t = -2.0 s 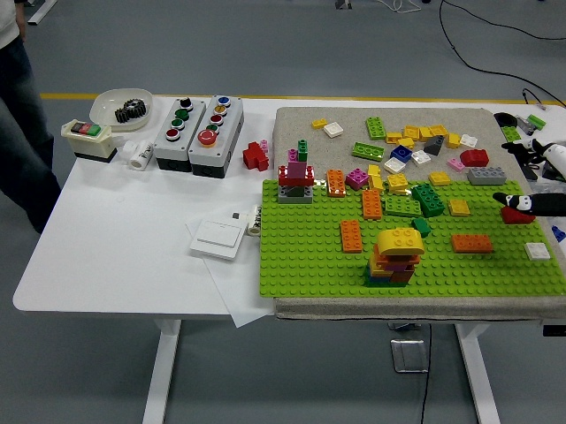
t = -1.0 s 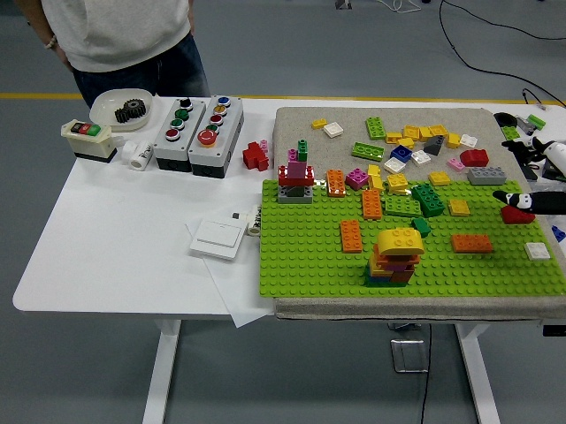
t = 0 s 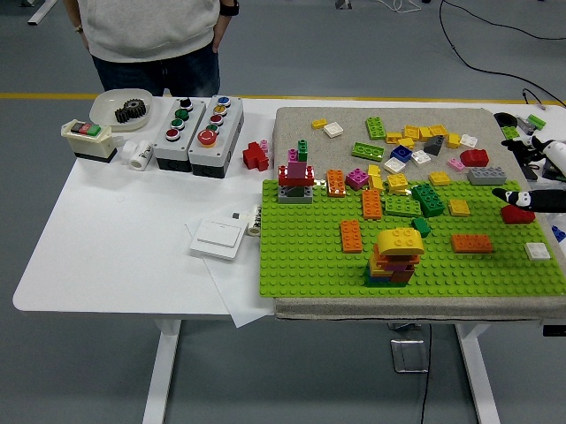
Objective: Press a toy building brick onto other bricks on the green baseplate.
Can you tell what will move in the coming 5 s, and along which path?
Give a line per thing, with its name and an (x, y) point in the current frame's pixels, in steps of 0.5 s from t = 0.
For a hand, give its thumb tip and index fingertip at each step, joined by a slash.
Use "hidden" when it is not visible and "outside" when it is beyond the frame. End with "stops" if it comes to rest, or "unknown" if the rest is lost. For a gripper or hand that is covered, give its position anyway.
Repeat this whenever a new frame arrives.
lime green flat brick: (375, 128) (375, 128) (375, 128) (375, 128) (375, 128) (375, 128) (368, 125) (363, 123) stops
small yellow brick: (394, 138) (394, 138) (394, 138) (394, 138) (394, 138) (394, 138) (394, 138) (394, 138) (388, 134) (374, 129) (371, 128)
black and white robot hand: (492, 191)/(501, 144) (493, 187)/(501, 140) (495, 184)/(504, 136) (495, 184)/(504, 137) (494, 183)/(503, 137) (493, 178)/(502, 132) (488, 173)/(497, 128) (483, 172)/(490, 128) (474, 160)/(481, 116) (457, 134)/(449, 115) (441, 122)/(417, 123)
human hand with bead bracelet on the left: (90, 49)/(94, 59) (88, 55)/(93, 65) (110, 59)/(111, 70) (172, 65)/(170, 78) (229, 69)/(230, 82) (254, 70)/(254, 80) (280, 63)/(279, 72) (294, 64)/(292, 72) stops
human hand with smartwatch on the right: (214, 46)/(213, 55) (211, 44)/(211, 53) (213, 42)/(213, 51) outside (359, 60)/(365, 74) (358, 97)/(376, 101) (359, 113)/(378, 121) (384, 121)/(397, 131) (386, 126)/(391, 136) (380, 125)/(380, 133) (367, 132)/(367, 143)

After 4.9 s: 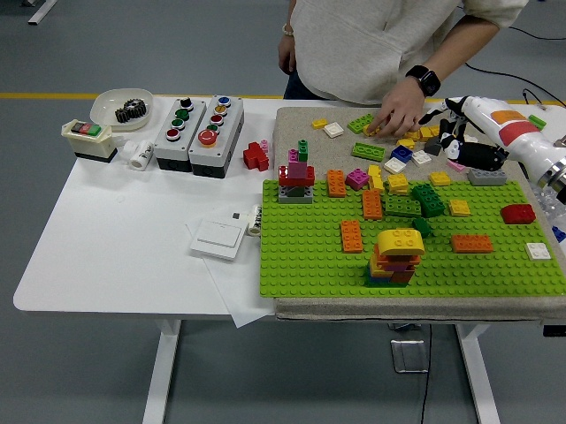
magenta square brick: (356, 178) (356, 178) (359, 166) (361, 157) (440, 184) (473, 230) (471, 233) (469, 238) stops
orange flat rectangular brick: (471, 243) (471, 243) (471, 243) (471, 243) (471, 243) (471, 240) (471, 218) stops
black and white robot hand: (443, 121)/(419, 122) (432, 128)/(409, 125) (455, 117)/(430, 118) (487, 122)/(473, 112) (483, 144)/(486, 112) (507, 153)/(510, 121) (515, 170)/(517, 138) (508, 193)/(507, 161) (498, 217)/(495, 185) (485, 234)/(480, 205) (472, 245)/(467, 214)
human hand with smartwatch on the right: (372, 125)/(367, 132) (346, 163)/(367, 183) (356, 155)/(365, 172) (358, 148)/(365, 163) (437, 175)/(451, 190) (471, 219)/(481, 238) (469, 222)/(475, 244) (459, 209)/(476, 230) (468, 201)/(474, 219) (479, 198)/(480, 215) (474, 201)/(486, 215)

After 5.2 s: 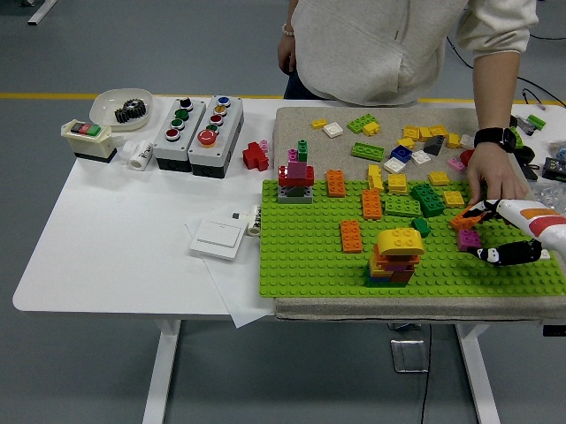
magenta square brick: (469, 240) (469, 240) (469, 240) (469, 240) (469, 240) (469, 241) (470, 242) (470, 241) (470, 235) (470, 217) (467, 195)
black and white robot hand: (467, 249)/(463, 216) (466, 254)/(462, 221) (466, 258)/(461, 223) (467, 257)/(463, 226) (466, 257)/(463, 226) (466, 257)/(465, 229) (467, 253)/(468, 231) (467, 250)/(469, 229) (468, 246)/(470, 225) (467, 227)/(470, 206) (464, 205)/(469, 183)
human hand with bead bracelet on the left: (293, 67)/(290, 75) (293, 67)/(290, 75) (294, 67)/(291, 75) (276, 72)/(273, 81) (249, 92)/(244, 100) (232, 86)/(227, 93) (225, 72)/(224, 78) outside outside outside outside
human hand with smartwatch on the right: (471, 205)/(487, 215) (479, 203)/(486, 215) (485, 95)/(478, 109) outside outside outside (362, 53)/(367, 59) outside outside outside outside

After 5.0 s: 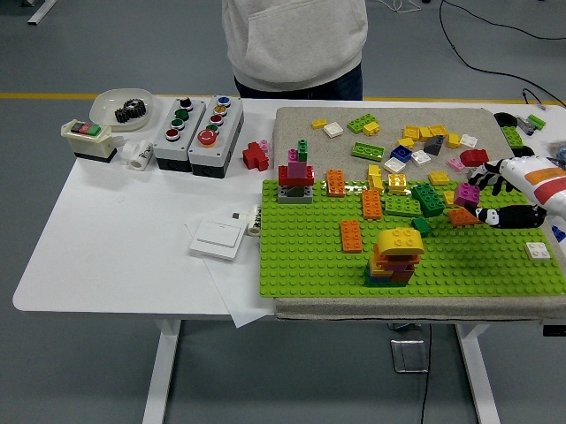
magenta square brick: (467, 195) (446, 193) (423, 216) (412, 224) (410, 224) (404, 227) (404, 229) (405, 231) stops
black and white robot hand: (464, 205)/(469, 183) (445, 205)/(446, 180) (424, 228)/(419, 202) (415, 237)/(407, 211) (413, 236)/(405, 210) (407, 239)/(400, 213) (407, 242)/(399, 216) (408, 243)/(401, 218) stops

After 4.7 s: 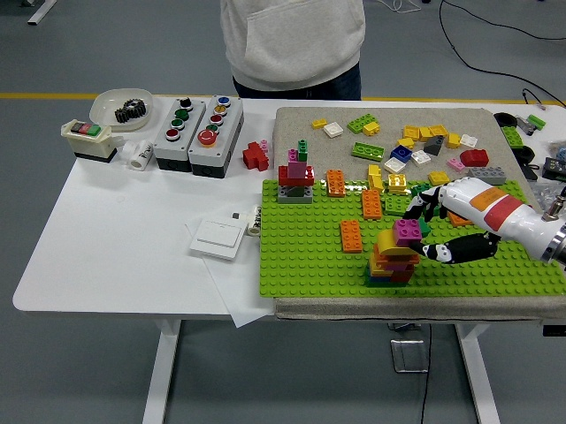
black and white robot hand: (409, 245)/(403, 218) (409, 249)/(399, 219) (409, 253)/(396, 208) (414, 247)/(402, 180) (421, 252)/(413, 196) (423, 268)/(416, 223) (420, 279)/(415, 239) (414, 284)/(409, 245) (410, 284)/(404, 246) (406, 284)/(400, 247) (403, 283)/(395, 246)
human hand with bead bracelet on the left: outside outside outside outside (240, 87)/(233, 95) (242, 99)/(224, 96) (242, 105)/(220, 98) stops
human hand with smartwatch on the right: outside outside outside outside (411, 115)/(417, 124) (374, 179)/(393, 199) (379, 226)/(410, 258) (382, 234)/(418, 268) stops

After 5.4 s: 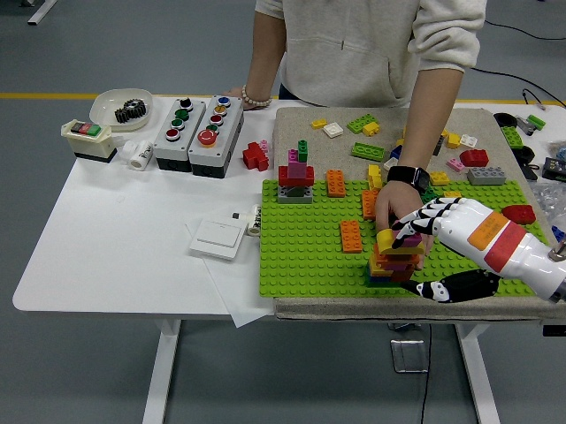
black and white robot hand: (400, 284)/(392, 246) (398, 285)/(389, 249) (397, 287)/(389, 250) (396, 285)/(388, 248) (395, 281)/(387, 243) (393, 279)/(385, 240) (391, 279)/(382, 240) (399, 272)/(392, 234) (401, 277)/(394, 239) stops

